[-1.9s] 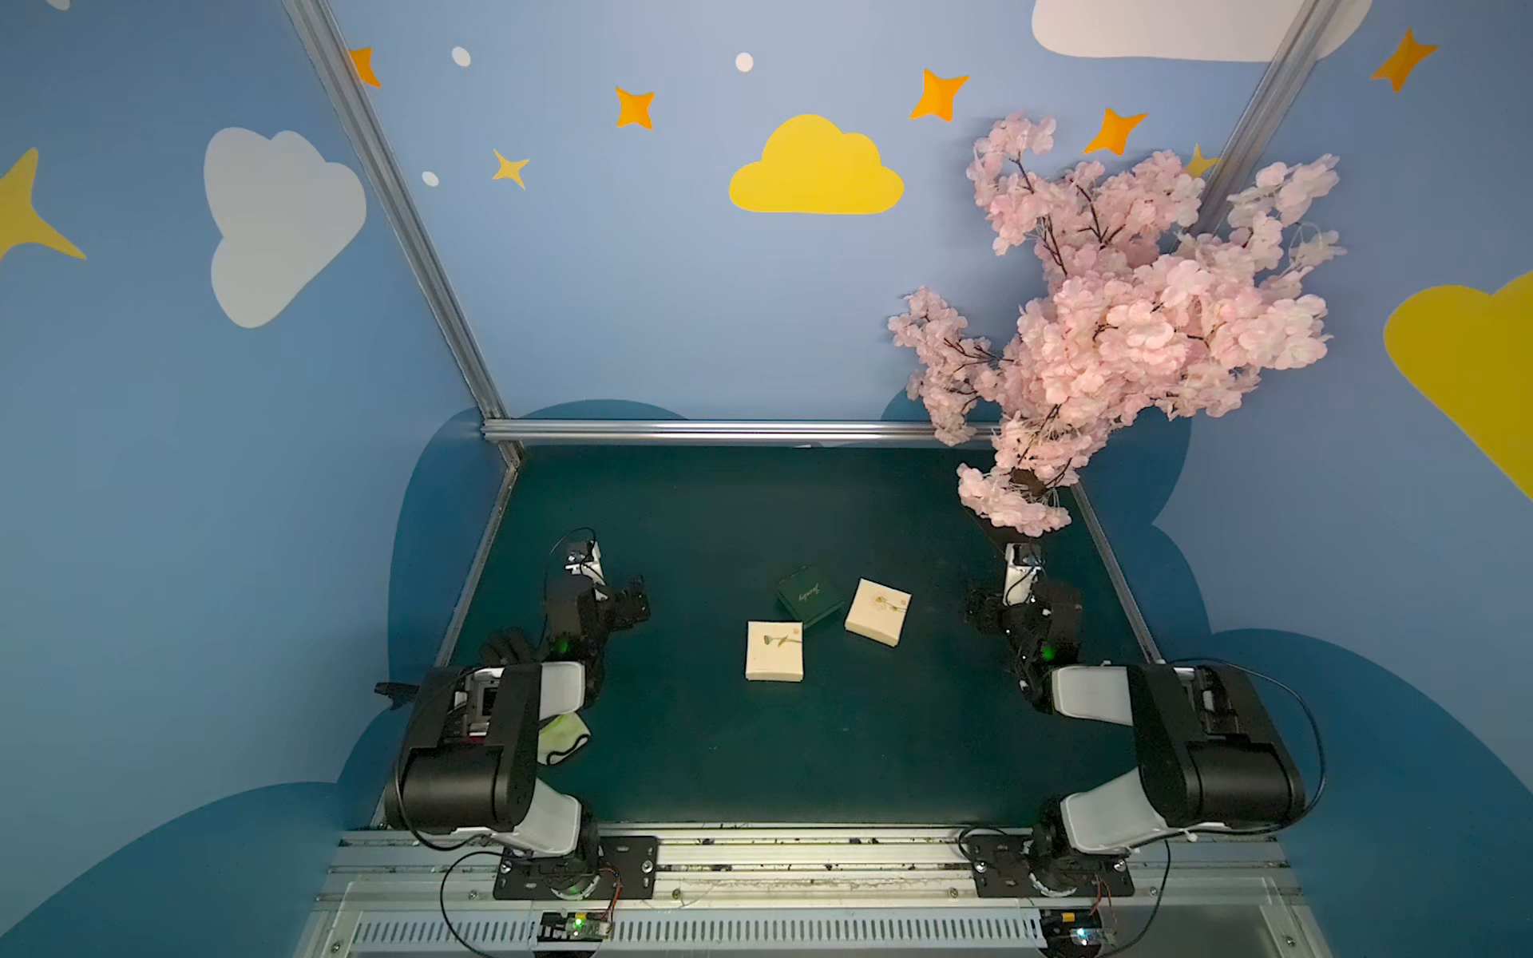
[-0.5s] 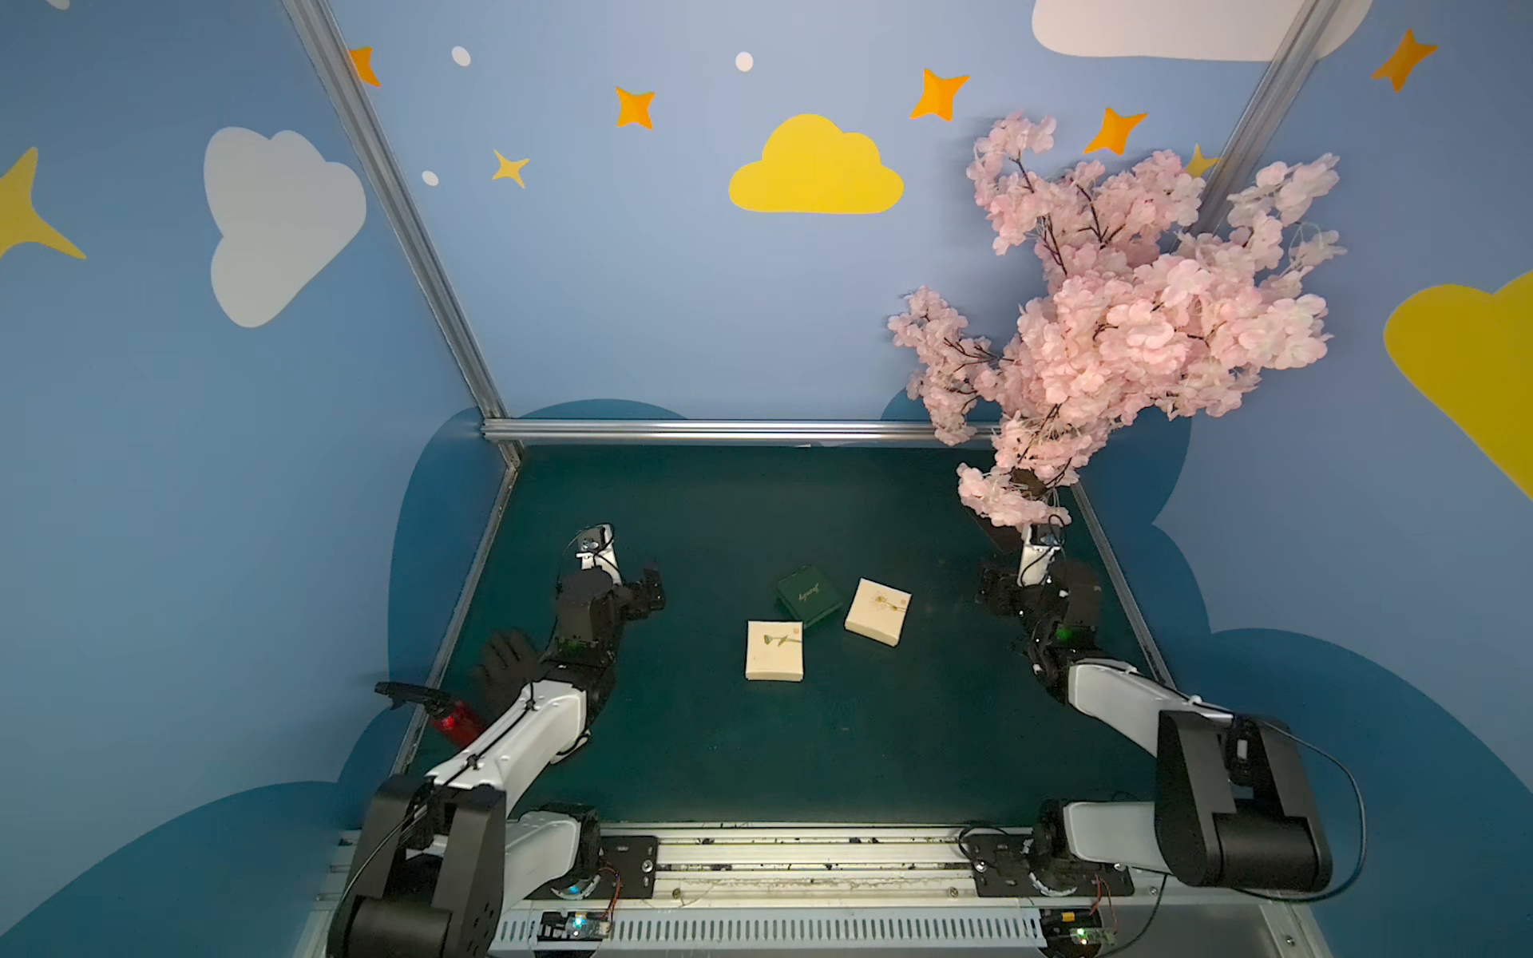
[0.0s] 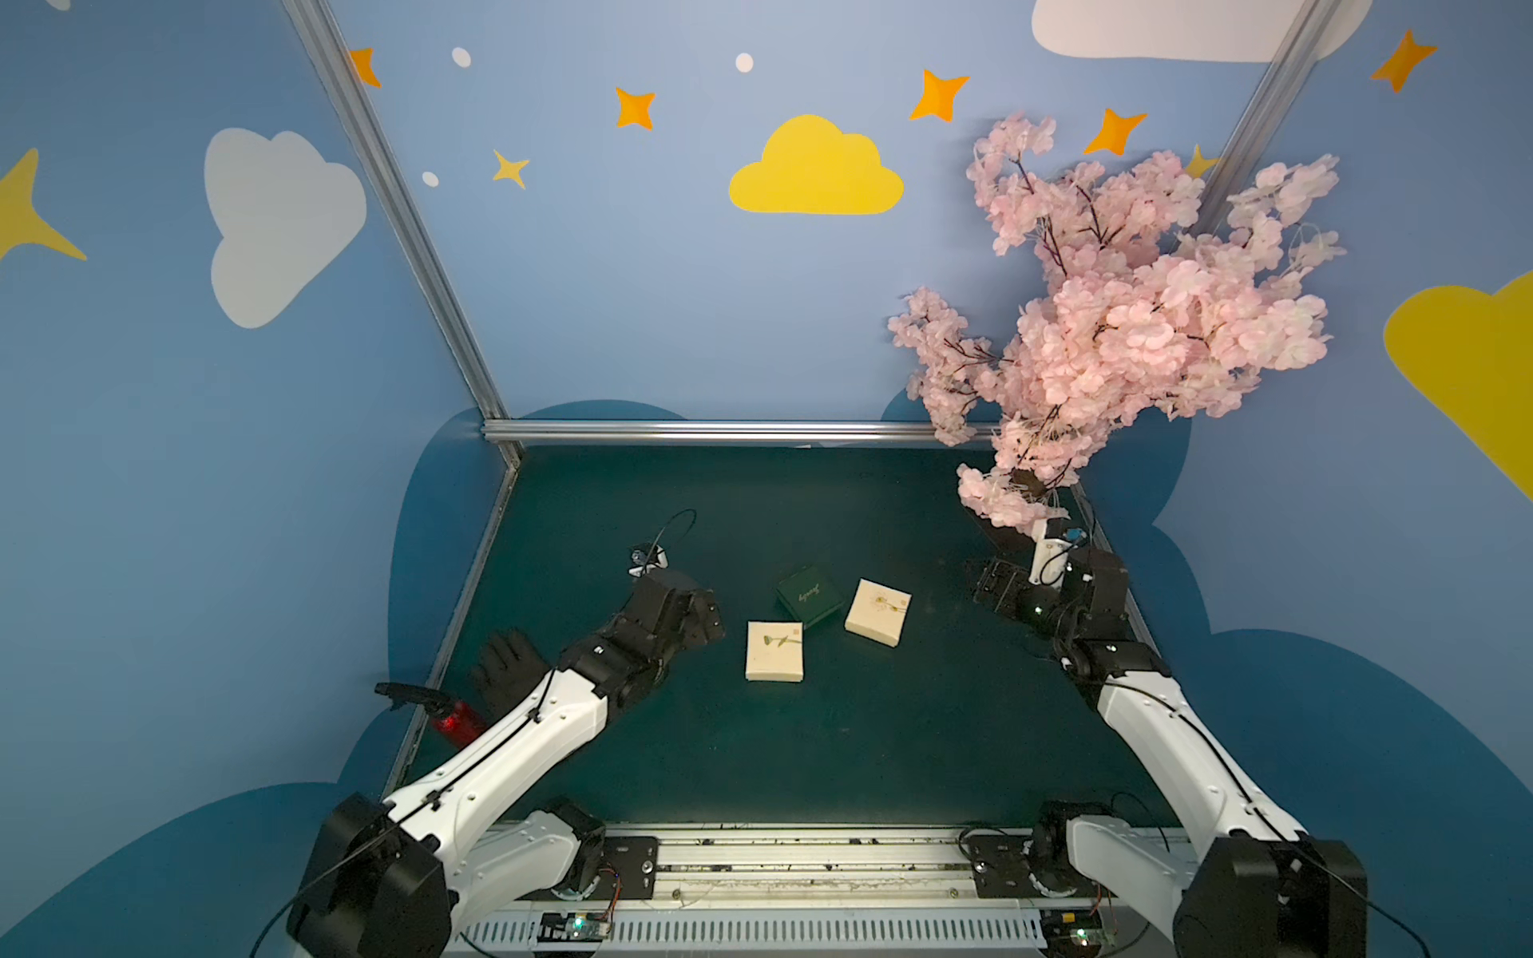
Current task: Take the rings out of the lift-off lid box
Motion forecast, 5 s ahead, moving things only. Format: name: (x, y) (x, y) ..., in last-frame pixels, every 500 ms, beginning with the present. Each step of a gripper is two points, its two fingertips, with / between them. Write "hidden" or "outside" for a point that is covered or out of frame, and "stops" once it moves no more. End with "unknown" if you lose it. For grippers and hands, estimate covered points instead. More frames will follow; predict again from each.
left gripper: (723, 637)/(714, 599) (793, 685)/(795, 639) (807, 687)/(817, 644) (793, 675)/(800, 632) (786, 666)/(793, 623) (781, 666)/(788, 623) (795, 675)/(795, 635) stops
right gripper: (975, 596)/(987, 563) (956, 661)/(968, 625) (934, 675)/(949, 647) (929, 683)/(944, 659) (929, 687)/(944, 663) (913, 692)/(925, 671) (860, 699)/(870, 675) (841, 678)/(848, 651) stops

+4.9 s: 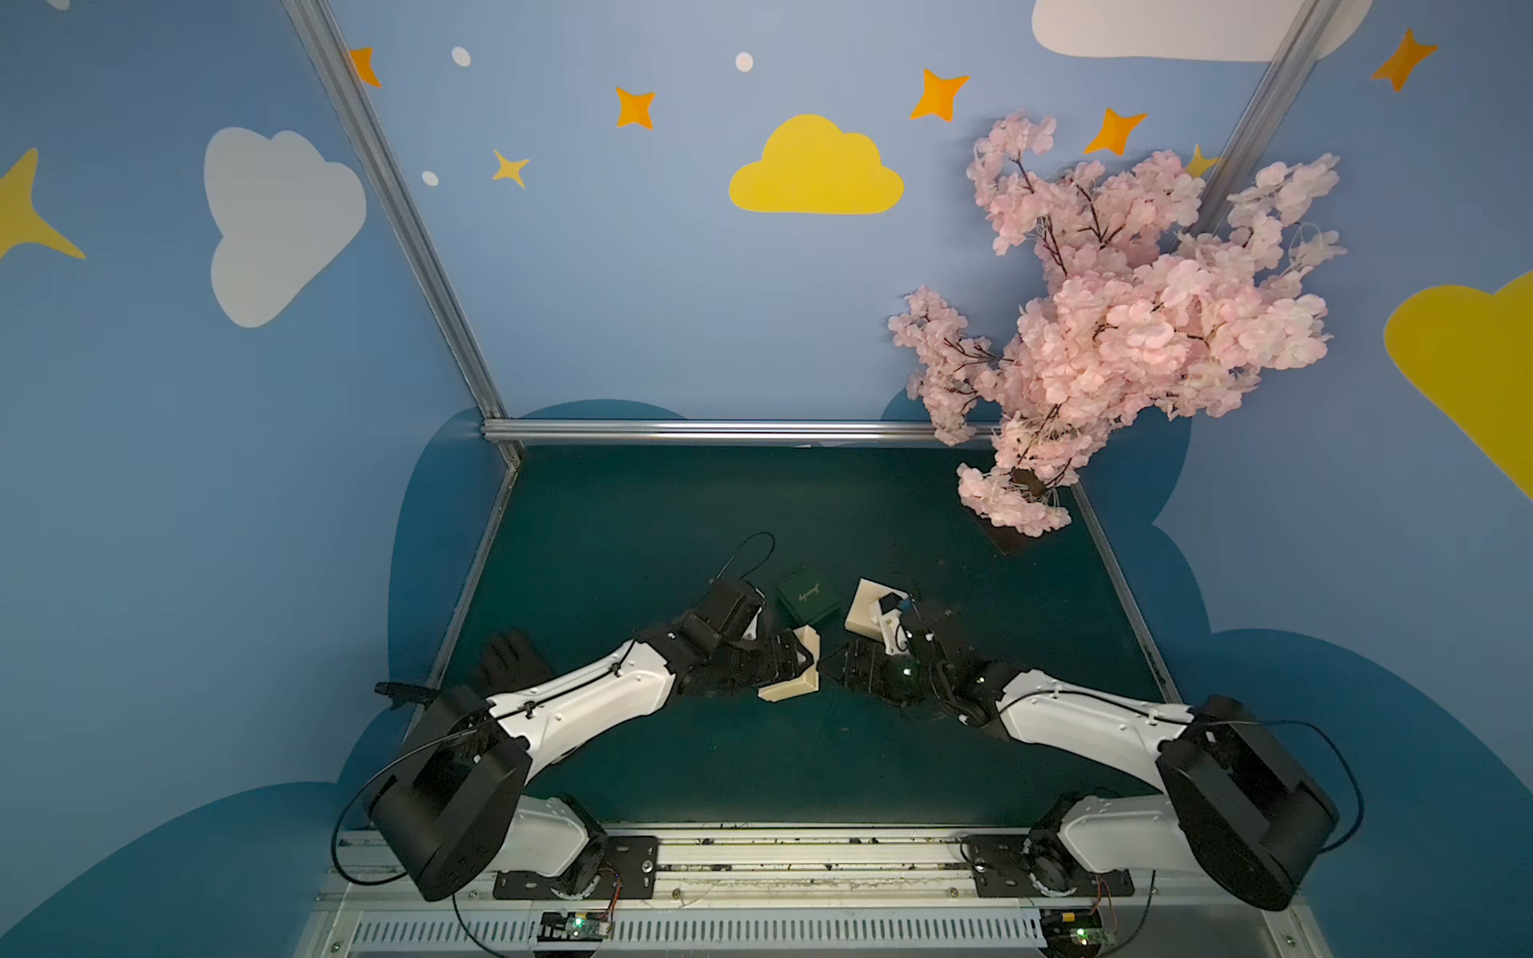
cream box lid: (786, 663) (780, 666) (774, 668) (774, 673) (778, 675) (778, 675) (775, 674) (772, 673) (768, 674) (765, 677) (744, 673)
left gripper: (807, 671)/(793, 635) (799, 673)/(784, 637) (790, 675)/(776, 639) (790, 678)/(776, 642) (798, 680)/(783, 647) (798, 680)/(783, 647) (793, 679)/(779, 644) (789, 678)/(775, 642) (785, 679)/(771, 645) (780, 682)/(766, 648) (760, 680)/(747, 645)
right gripper: (838, 683)/(846, 649) (834, 687)/(841, 654) (829, 692)/(836, 659) (833, 695)/(841, 661) (829, 695)/(836, 661) (827, 693)/(834, 659) (825, 691)/(830, 657) (823, 688)/(827, 655) stops

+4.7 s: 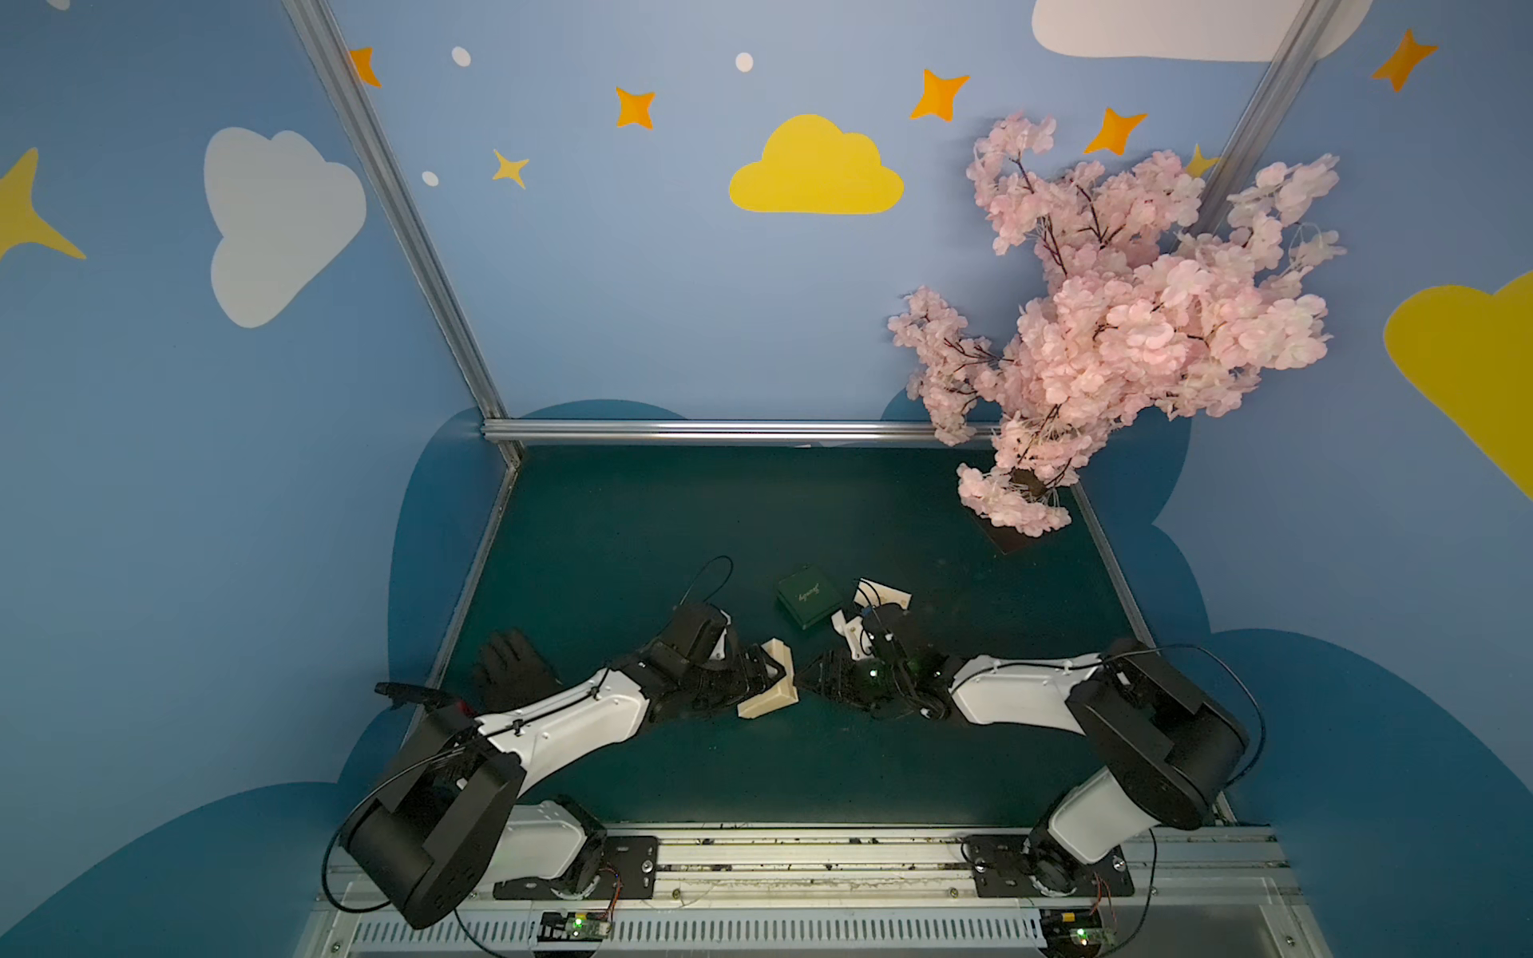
cream box lid: (764, 678) (731, 669) (698, 661) (677, 658) (676, 663) (675, 663) (675, 663) (675, 663) hidden hidden hidden
left gripper: (778, 683)/(764, 649) (748, 678)/(736, 642) (718, 673)/(707, 634) (700, 671)/(691, 630) (702, 671)/(694, 632) (704, 671)/(696, 631) (707, 671)/(698, 629) (712, 673)/(703, 631) (718, 671)/(708, 636) (722, 669)/(713, 639) (735, 673)/(728, 651)
right gripper: (812, 692)/(817, 659) (811, 695)/(816, 660) (810, 698)/(815, 662) (806, 698)/(808, 664) (797, 695)/(791, 666) (791, 692)/(785, 666) stops

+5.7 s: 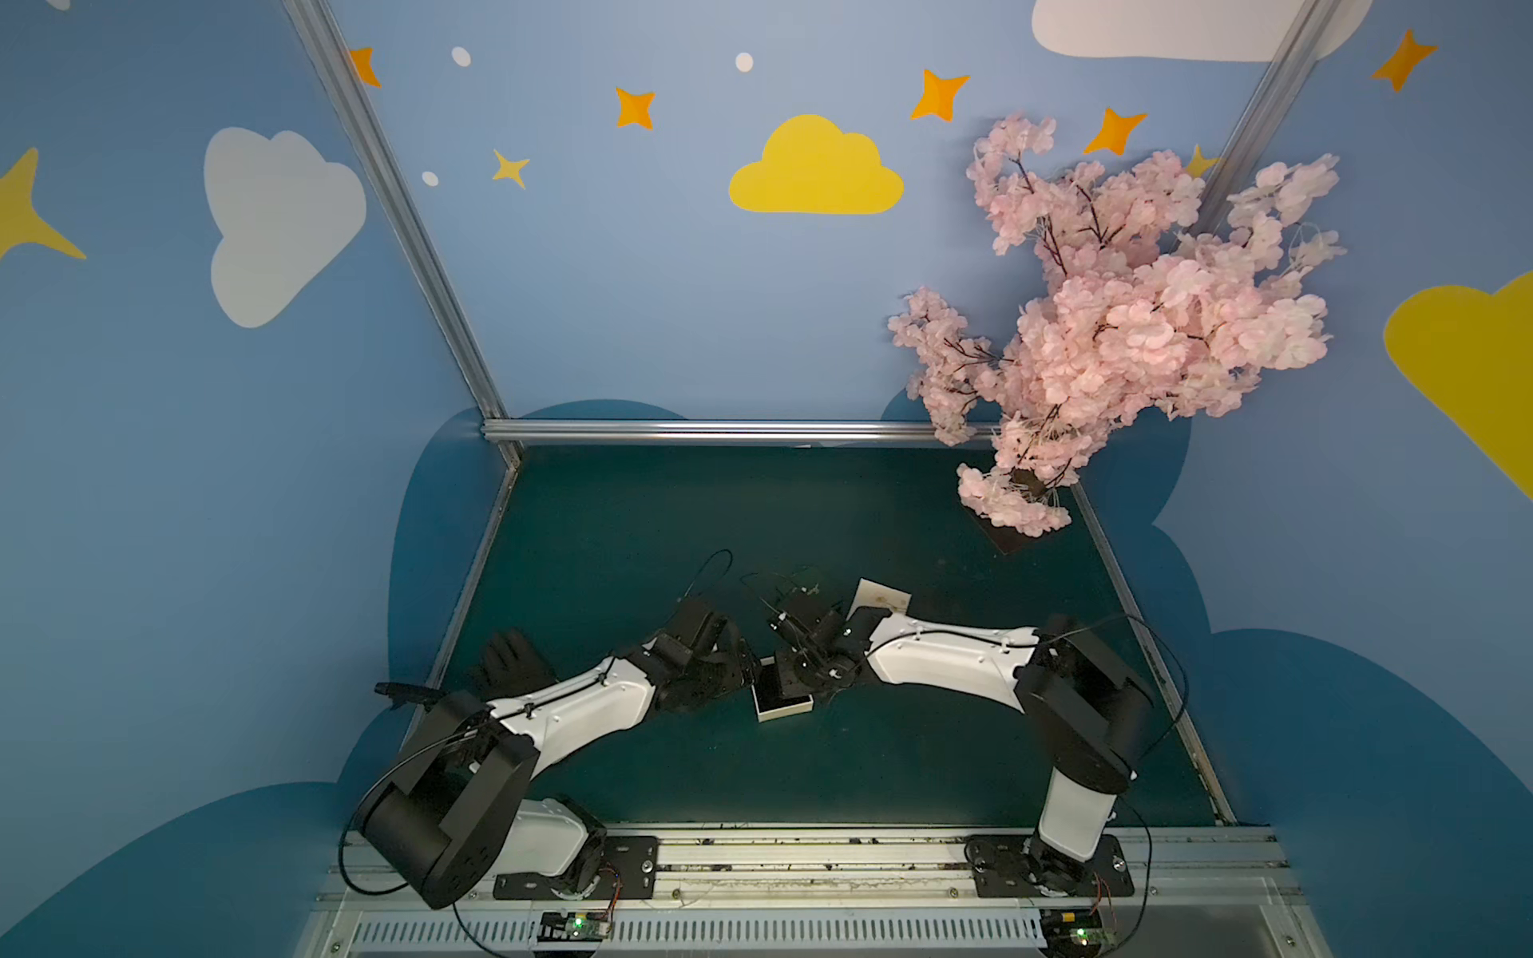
cream box base with black insert: (781, 685) (781, 684) (785, 678) (789, 673) (791, 672) (792, 674) (811, 673) (838, 668) stops
left gripper: (759, 675)/(755, 659) (776, 675)/(773, 660) (782, 670)/(783, 657) (785, 667)/(789, 656) (785, 666)/(790, 656) (784, 666)/(790, 656) (802, 663)/(810, 653) (829, 659)/(838, 646) (813, 662)/(823, 641) (793, 678)/(797, 651) (786, 692)/(786, 663)
right gripper: (795, 685)/(793, 673) (800, 684)/(798, 670) (804, 680)/(802, 667) (810, 675)/(808, 663) (830, 674)/(829, 662) (861, 675)/(860, 663) (897, 675)/(897, 663) (922, 676)/(923, 663) (915, 675)/(917, 659) (890, 673)/(889, 653) (860, 673)/(856, 651)

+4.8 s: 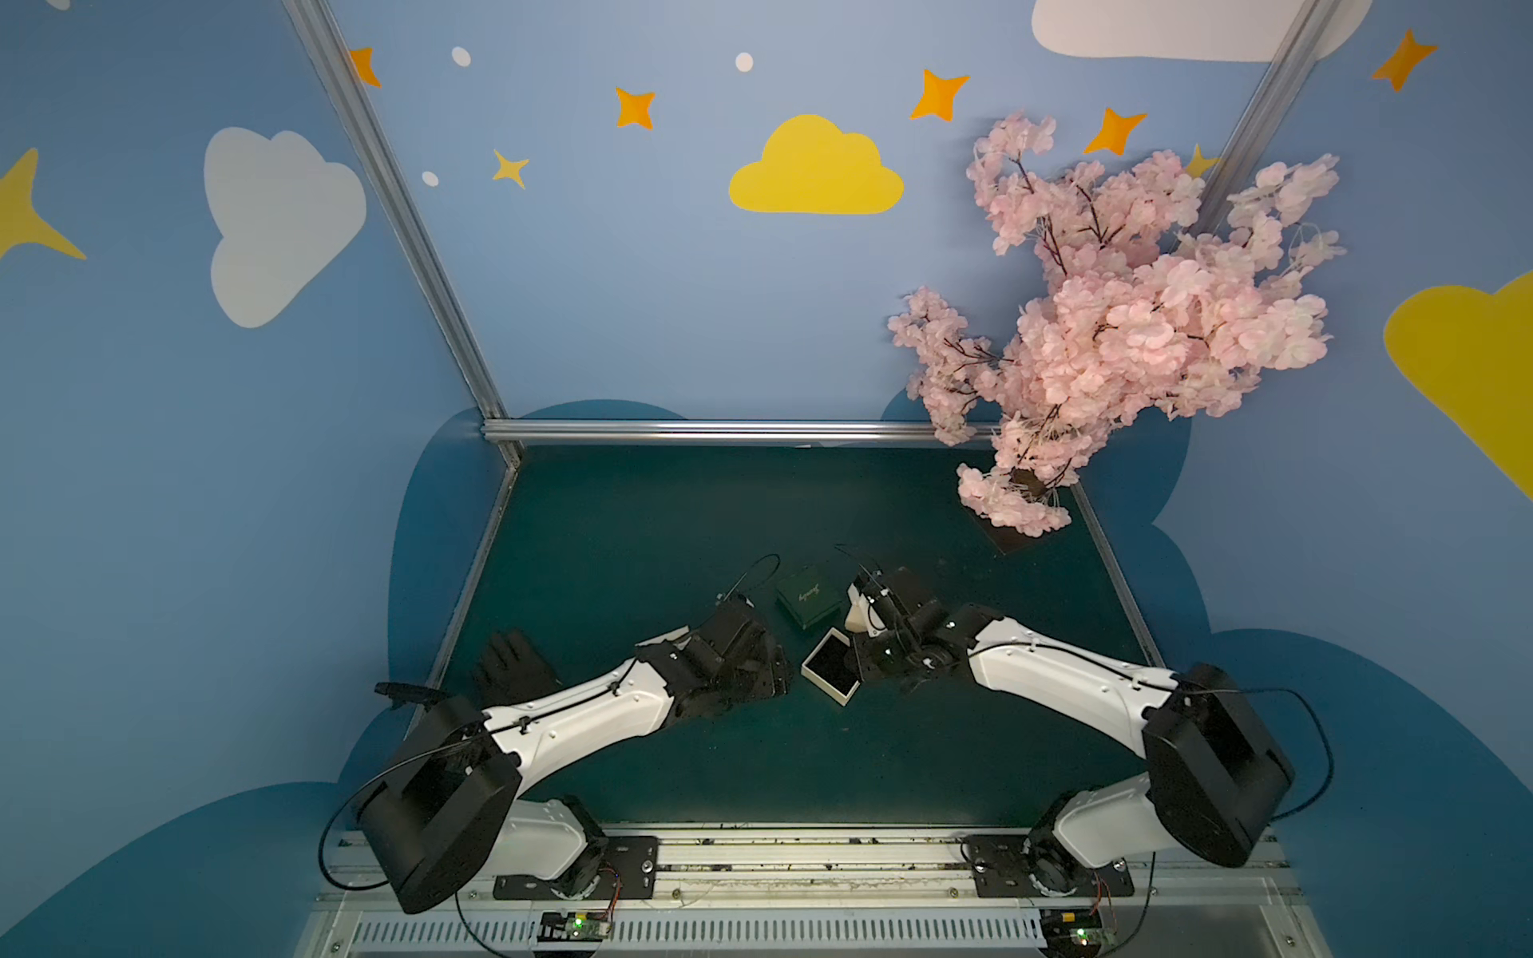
right gripper: (865, 673)/(860, 651) (854, 673)/(849, 652) (851, 671)/(846, 654) (852, 668)/(849, 656) (871, 664)/(869, 652) (861, 678)/(859, 662) (854, 675)/(851, 663) (861, 669)/(858, 657) (910, 668)/(910, 656) (924, 666)/(924, 654) (907, 670)/(904, 649)

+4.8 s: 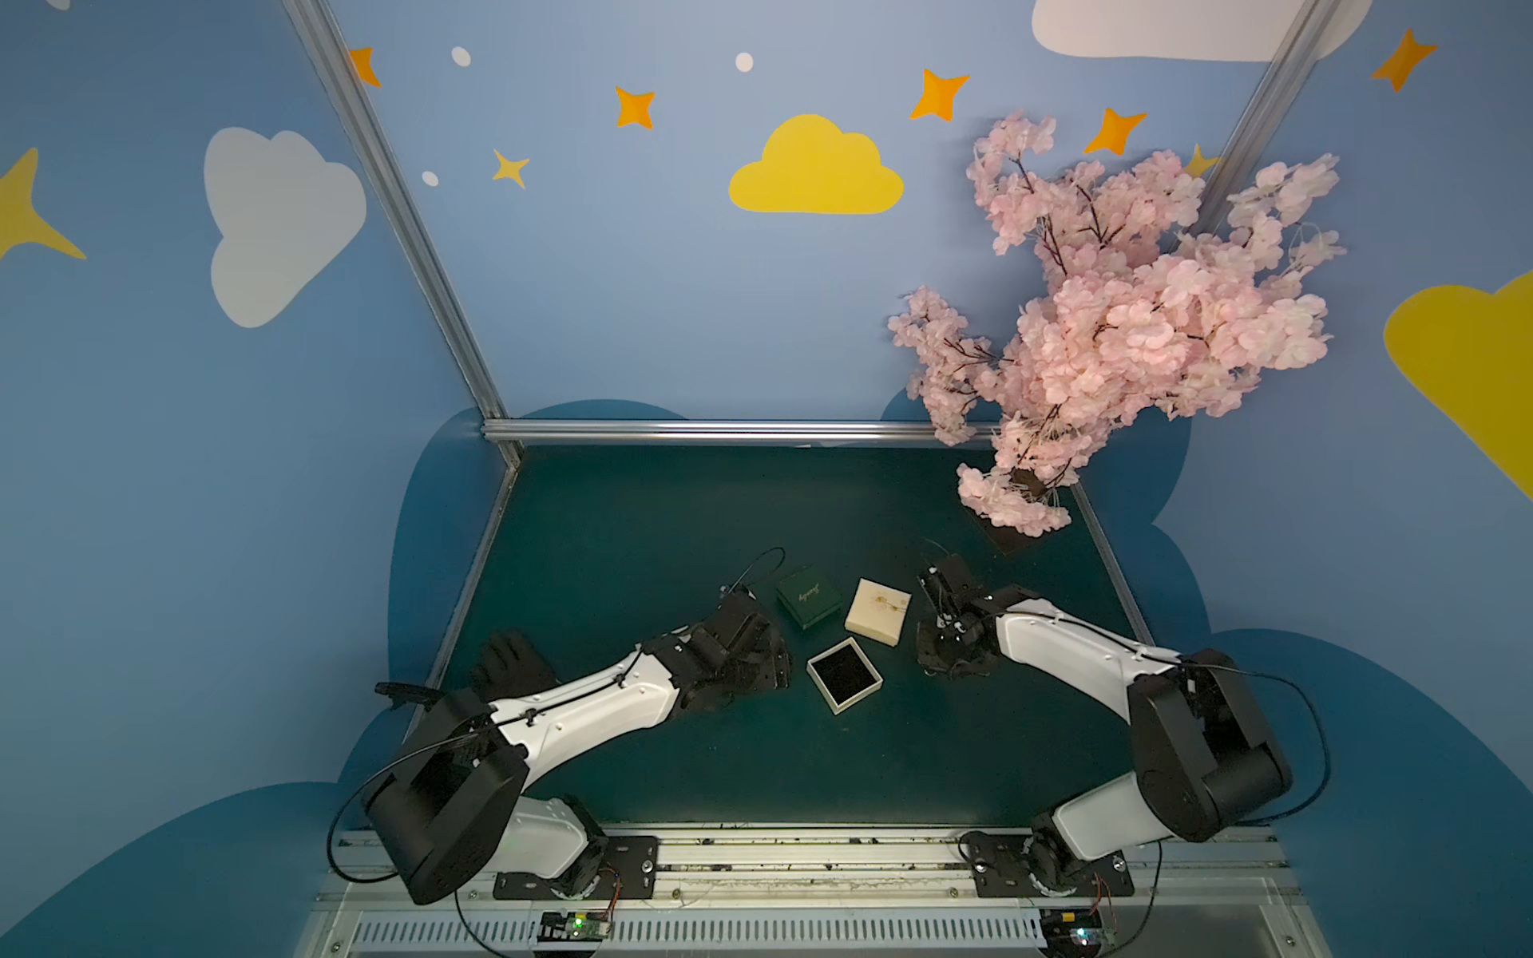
cream box lid: (673, 666) hidden hidden (673, 666) (671, 666) (670, 666) (670, 665) (681, 661) (697, 662) (736, 662) (776, 665)
cream box base with black insert: (843, 675) (843, 675) (833, 676) (807, 678) stops
left gripper: (786, 685)/(786, 656) (756, 676)/(750, 640) (724, 672)/(715, 631) (690, 675)/(683, 635) (687, 673)/(679, 633) (685, 670)/(676, 631) (684, 668)/(675, 629) (694, 667)/(687, 628) (711, 672)/(710, 631) (751, 678)/(756, 636) (789, 684)/(799, 641)
right gripper: (925, 668)/(922, 651) (887, 671)/(883, 647) (847, 681)/(845, 651) (802, 702)/(807, 668) (806, 701)/(811, 668) (809, 700)/(814, 668) (813, 698)/(817, 667) (817, 693)/(816, 662) (818, 686)/(815, 655) (844, 699)/(845, 666) (862, 706)/(866, 672)

